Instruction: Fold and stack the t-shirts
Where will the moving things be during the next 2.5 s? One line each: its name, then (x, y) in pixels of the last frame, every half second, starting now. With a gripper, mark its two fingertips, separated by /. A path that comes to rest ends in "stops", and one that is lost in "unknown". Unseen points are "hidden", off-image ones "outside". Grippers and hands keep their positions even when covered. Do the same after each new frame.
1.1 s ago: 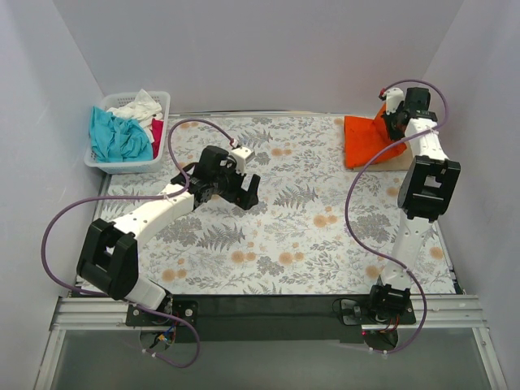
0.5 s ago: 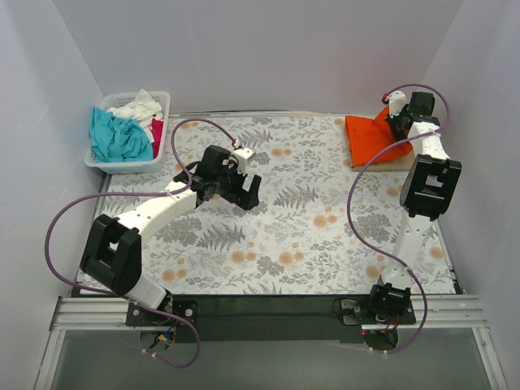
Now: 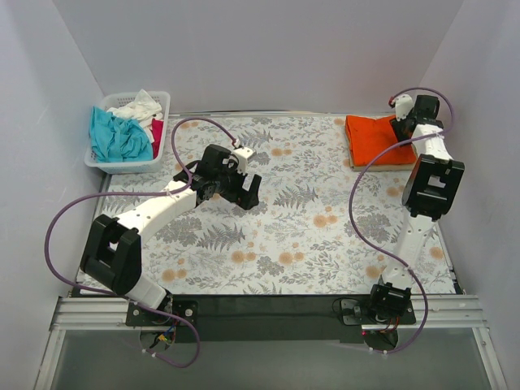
robot's left gripper: (237, 190)/(258, 202) (238, 188)/(260, 200) (240, 186)/(262, 198) (239, 187)/(261, 198) (237, 188)/(259, 197) (217, 165)/(241, 168)
robot's right gripper: (402, 142)/(412, 137) (405, 122)/(408, 121) (400, 112)/(401, 112) (401, 120)/(402, 120) (406, 123)/(411, 122) (385, 90)/(416, 81)

